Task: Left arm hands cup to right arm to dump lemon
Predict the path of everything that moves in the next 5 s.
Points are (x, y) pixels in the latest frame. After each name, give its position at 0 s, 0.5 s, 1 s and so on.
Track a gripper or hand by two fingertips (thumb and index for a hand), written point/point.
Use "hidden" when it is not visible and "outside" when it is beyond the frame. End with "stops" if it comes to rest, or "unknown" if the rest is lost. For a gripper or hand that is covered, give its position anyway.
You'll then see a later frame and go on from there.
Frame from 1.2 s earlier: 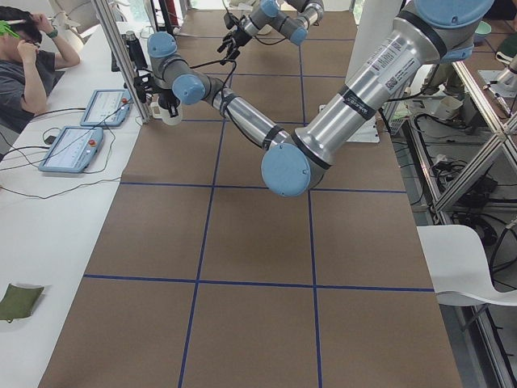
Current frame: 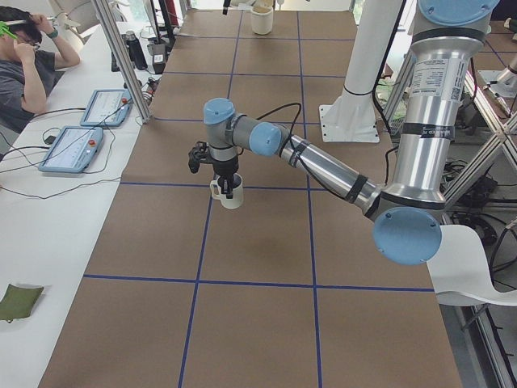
white mug with handle: (229, 192) (245, 201) (255, 209) (256, 213) (256, 213) (256, 213) (256, 213) hidden hidden hidden hidden
thin stick with green end: (10, 27) (10, 27) (10, 27) (10, 27) (10, 26) (10, 26) (12, 26) (15, 25) (19, 24) (22, 23) (25, 23)
hand on the left: (31, 44)/(37, 46) (24, 41)/(29, 43) (19, 39)/(23, 41) (19, 39)/(24, 41) (19, 40)/(24, 41) (19, 40)/(25, 41) (20, 41)/(26, 41) (21, 42)/(28, 42) stops
robot's left gripper: (230, 198)/(230, 197) (251, 204)/(251, 203) (257, 215)/(256, 213) (252, 223)/(253, 208) (225, 216)/(230, 196) (195, 226)/(208, 204) (193, 251)/(205, 224) (196, 272)/(207, 244) (202, 280)/(212, 251) stops
robot's right gripper: (226, 15)/(227, 9) (244, 13)/(244, 5) (253, 14)/(253, 5) (251, 11)/(251, 2) (254, 4)/outside (262, 3)/outside (266, 6)/outside stops

